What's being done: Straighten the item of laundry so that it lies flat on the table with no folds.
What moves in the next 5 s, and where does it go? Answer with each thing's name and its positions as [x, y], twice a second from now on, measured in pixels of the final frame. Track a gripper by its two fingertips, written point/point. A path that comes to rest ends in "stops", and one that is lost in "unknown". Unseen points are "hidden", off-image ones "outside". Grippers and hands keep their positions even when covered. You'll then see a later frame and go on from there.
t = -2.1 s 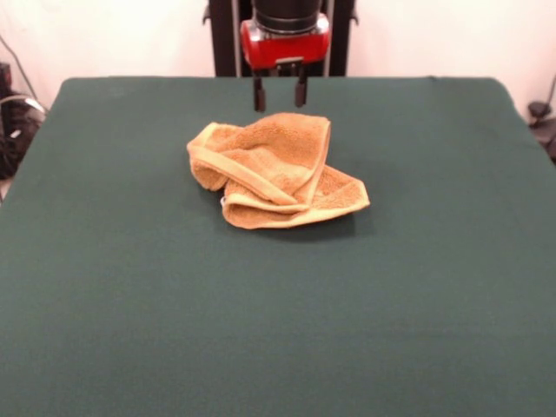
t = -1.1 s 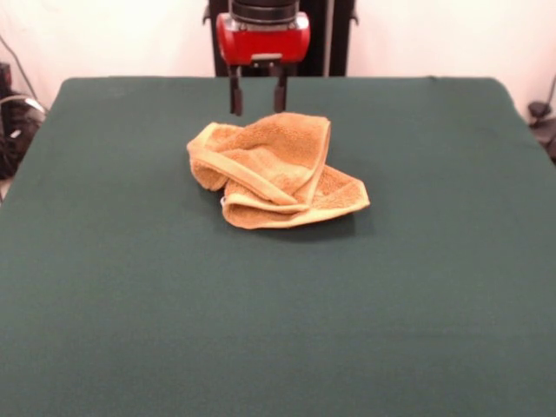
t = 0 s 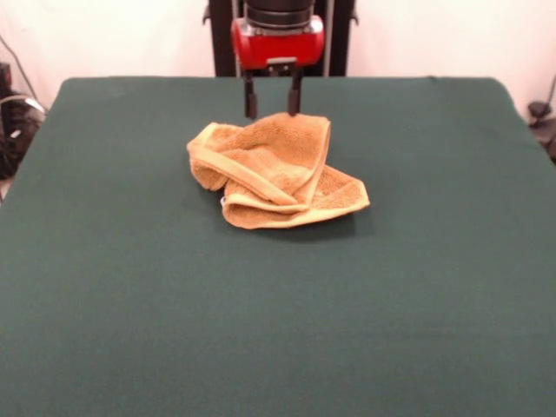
gripper: [293, 111]/[262, 114] [298, 111]/[267, 114] [321, 113]/[291, 117] [330, 121]/[301, 125] [332, 136]/[303, 140] [339, 140]/[312, 146] [333, 143]/[305, 147] [325, 143]/[304, 146] [309, 142]/[309, 142] [311, 144]/[311, 144] [320, 151]/[320, 151]

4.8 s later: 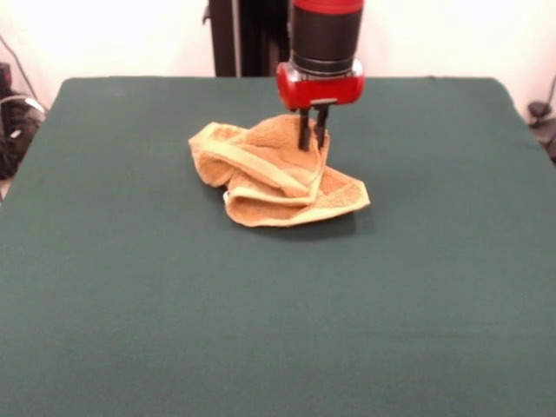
orange towel: [277, 172] [278, 175] [274, 177] [268, 181] [255, 200] [244, 215] [236, 223] [225, 235] [222, 243] [222, 245] [222, 248]
gripper: [316, 146]/[316, 146] [320, 157]/[320, 157] [310, 168]/[310, 168] [281, 175]/[281, 175] [258, 187]/[258, 187] [219, 208]/[219, 208] [186, 211]/[186, 211] [167, 212]/[167, 212] [161, 224]/[161, 224] [161, 230]/[161, 230] [156, 232]/[156, 232]

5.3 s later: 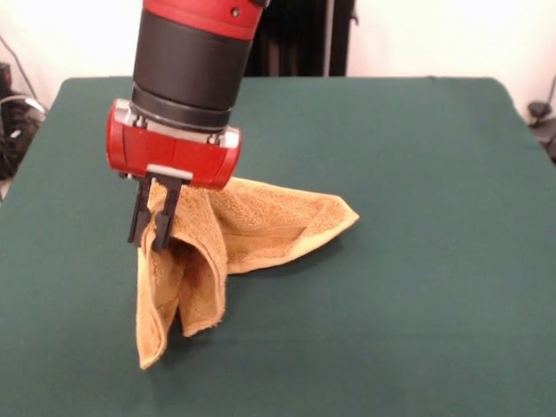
gripper: [151, 245]/[151, 245] [162, 277]/[162, 277] [178, 294]/[178, 294] [183, 302]/[183, 302] [199, 305]/[160, 300] [201, 307]/[161, 301] [201, 307]/[161, 301] [200, 296]/[159, 290] [187, 275]/[143, 268] [179, 275]/[132, 267] [193, 278]/[146, 270]

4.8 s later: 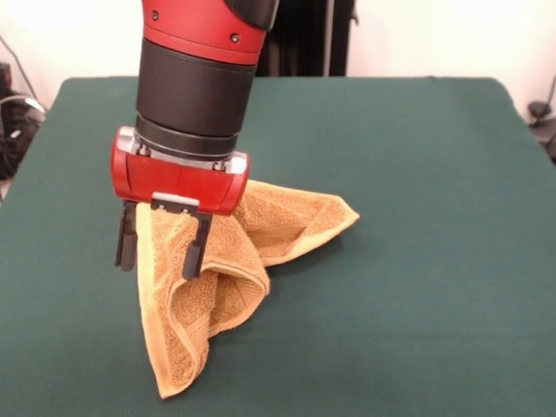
gripper: [185, 277]/[138, 269] [215, 281]/[168, 273] [249, 285]/[201, 278] [270, 287]/[221, 281] [306, 288]/[257, 282] [348, 288]/[297, 283] [341, 285]/[290, 279] [334, 269]/[284, 262] [336, 252]/[288, 245] [349, 243]/[302, 236] [372, 242]/[326, 234]

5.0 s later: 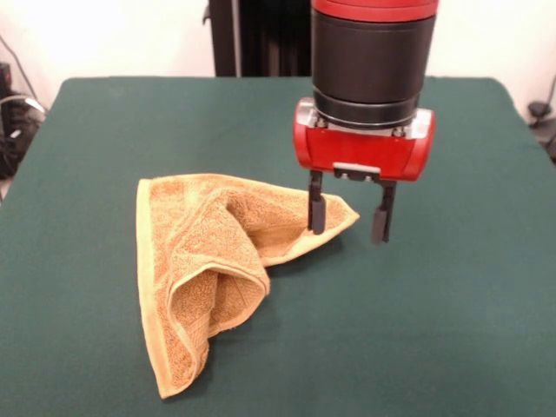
gripper: [372, 242]/[326, 234] [375, 233]/[332, 225] [369, 224]/[329, 216] [366, 219]/[327, 211] [365, 222]/[326, 214] [362, 227]/[323, 219] [360, 225]/[322, 217] [360, 224]/[322, 216] [360, 231]/[322, 223] [360, 247]/[323, 239] [359, 245]/[323, 237]

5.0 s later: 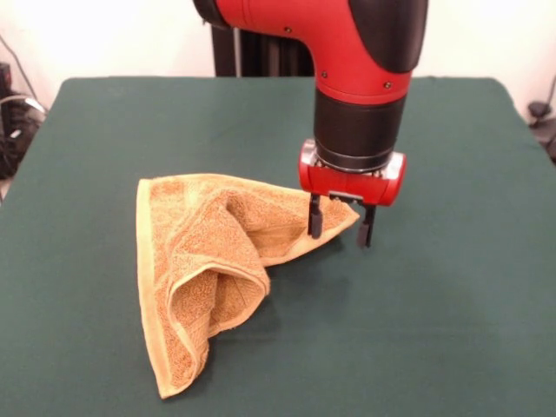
gripper: [359, 245]/[323, 237] [360, 241]/[324, 233] [365, 232]/[331, 225] [367, 225]/[334, 218] [367, 226]/[333, 219] [366, 226]/[333, 219] [363, 233]/[330, 226] [362, 243]/[329, 235] [362, 244]/[330, 236] [345, 243]/[345, 243] [345, 244]/[345, 244]

